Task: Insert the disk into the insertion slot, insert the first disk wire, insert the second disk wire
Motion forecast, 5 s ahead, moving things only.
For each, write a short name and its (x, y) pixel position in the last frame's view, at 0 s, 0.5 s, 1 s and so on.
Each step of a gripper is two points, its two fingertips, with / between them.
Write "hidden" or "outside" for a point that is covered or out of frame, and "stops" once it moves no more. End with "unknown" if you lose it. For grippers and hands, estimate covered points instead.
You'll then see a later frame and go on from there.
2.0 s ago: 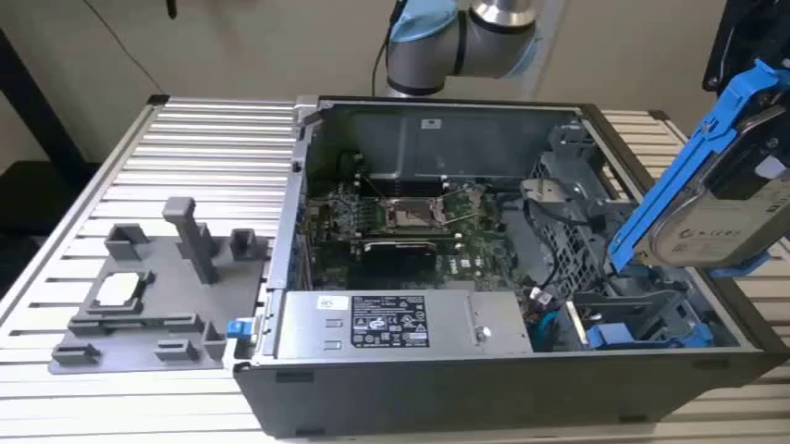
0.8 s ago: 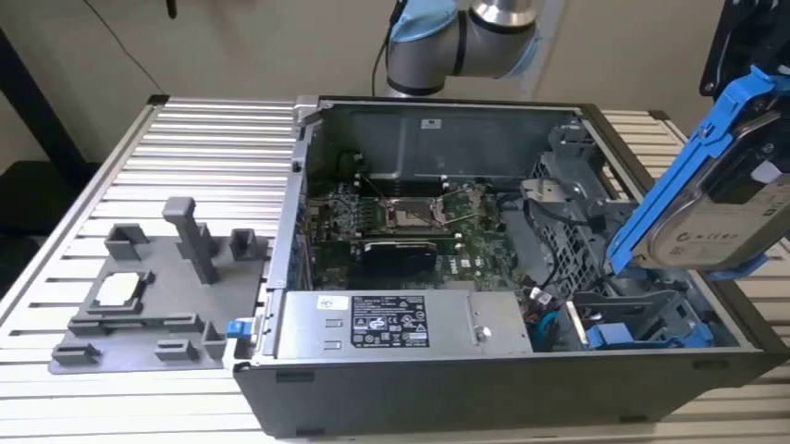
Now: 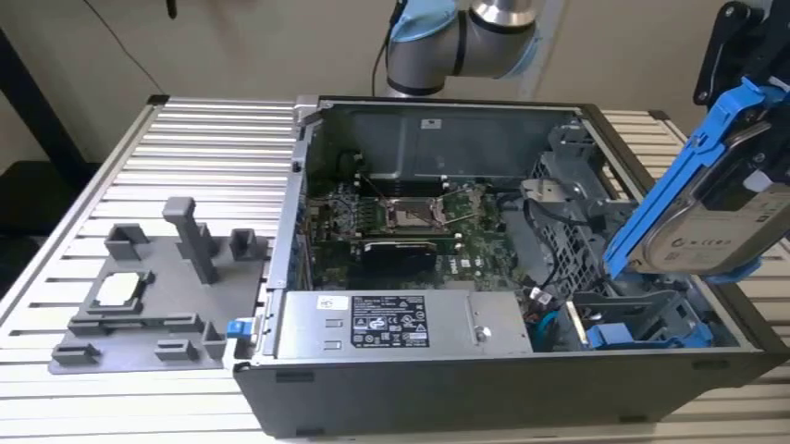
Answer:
hard disk in blue caddy: (744, 192) (739, 199) (733, 205) (726, 212) (721, 218) (715, 224) (710, 230) (705, 236) (700, 242) (697, 246) (692, 252)
gripper: (695, 185)/(716, 208) (690, 191)/(710, 214) (686, 197)/(705, 221) (681, 202)/(700, 226) (677, 209)/(695, 232) (672, 215)/(689, 238) (667, 221)/(685, 244) (664, 227)/(680, 250) (660, 232)/(677, 255) (658, 236)/(674, 260) (655, 241)/(670, 264)

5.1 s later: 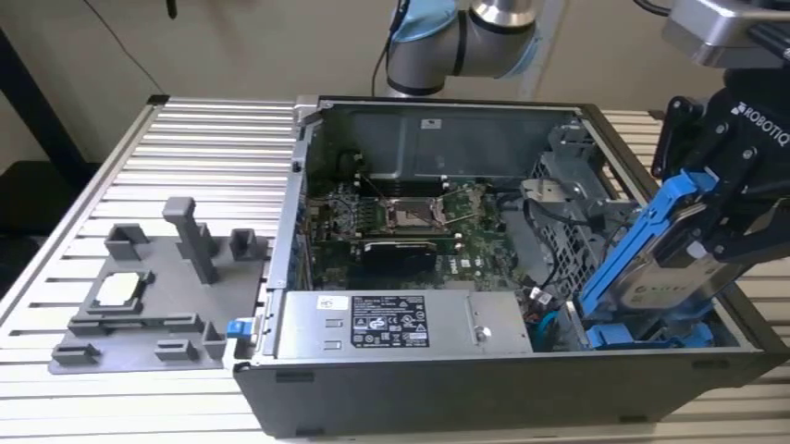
hard disk in blue caddy: (691, 253) (687, 257) (684, 262) (681, 266) (679, 270) (676, 274) (673, 278) (670, 282) (669, 284) (667, 288) (664, 294)
gripper: (654, 242)/(669, 265) (651, 246)/(666, 269) (649, 249)/(663, 272) (647, 253)/(661, 276) (644, 257)/(657, 279) (640, 261)/(654, 283) (636, 265)/(649, 288) (633, 269)/(646, 292) stops

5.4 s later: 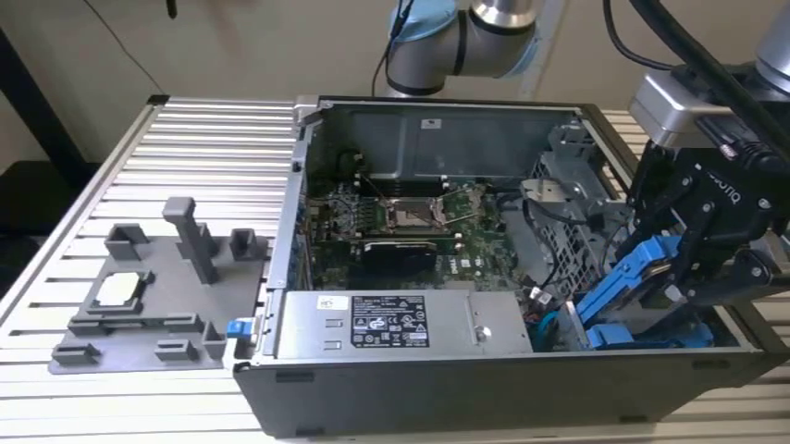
hard disk in blue caddy: (662, 300) (662, 299) (662, 298) (663, 297) (662, 297) (655, 301) (648, 305) (618, 343) stops
gripper: (628, 263)/(650, 302) (628, 262)/(652, 304) (628, 262)/(652, 304) (632, 271)/(646, 297) (631, 271)/(643, 293) (628, 267)/(640, 289) (627, 266)/(640, 289) (625, 258)/(645, 295) (626, 257)/(646, 293) (628, 257)/(648, 293) (632, 256)/(653, 293)

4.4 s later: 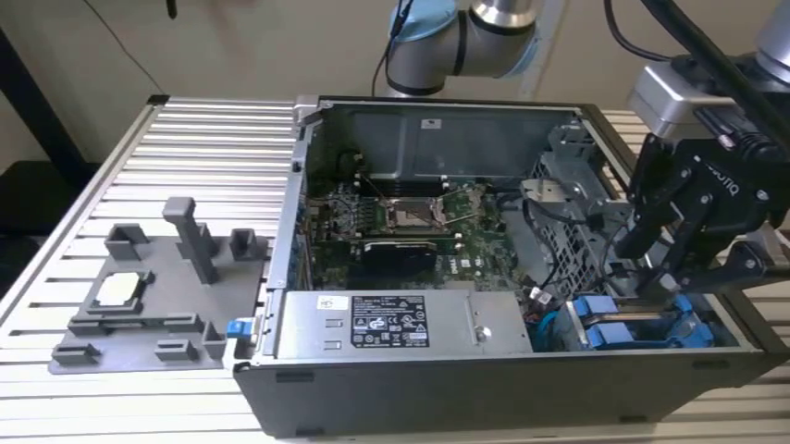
gripper: (627, 257)/(647, 293) (631, 257)/(652, 293) (638, 256)/(659, 292) (644, 255)/(666, 291) (650, 254)/(672, 290) (654, 252)/(677, 287) (657, 248)/(680, 282) (657, 244)/(680, 277) (659, 243)/(682, 276) (662, 244)/(686, 277) (666, 245)/(691, 277)

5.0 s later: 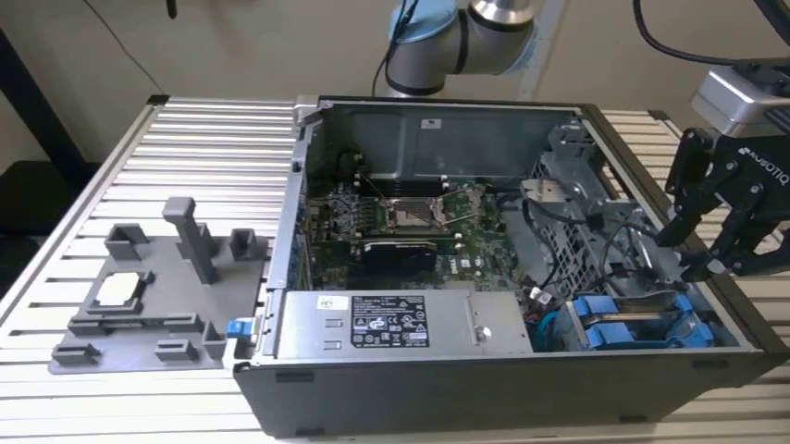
gripper: (666, 245)/(691, 277) (670, 245)/(695, 277) (674, 245)/(699, 277) (678, 244)/(703, 276) (680, 242)/(706, 274) (682, 241)/(708, 272) (685, 243)/(711, 273) (691, 252)/(705, 268) (695, 257)/(702, 265) stops

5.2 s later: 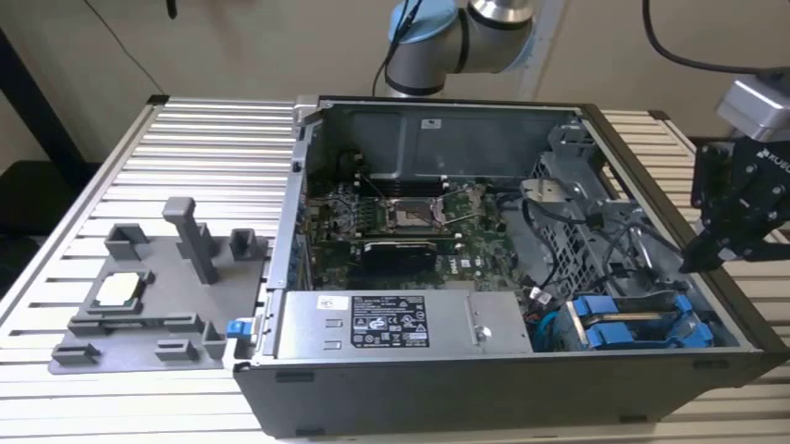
black disk cable: (637, 242) (633, 243) (628, 246) (623, 248) (622, 248) (622, 249) (621, 249) stops
gripper: (694, 258)/(701, 266) (689, 260)/(695, 268) (682, 263)/(688, 271) (676, 266)/(683, 274) (674, 267)/(680, 275) (672, 268)/(678, 276) (671, 271)/(677, 280) (669, 275)/(674, 283) (669, 280)/(674, 289) stops

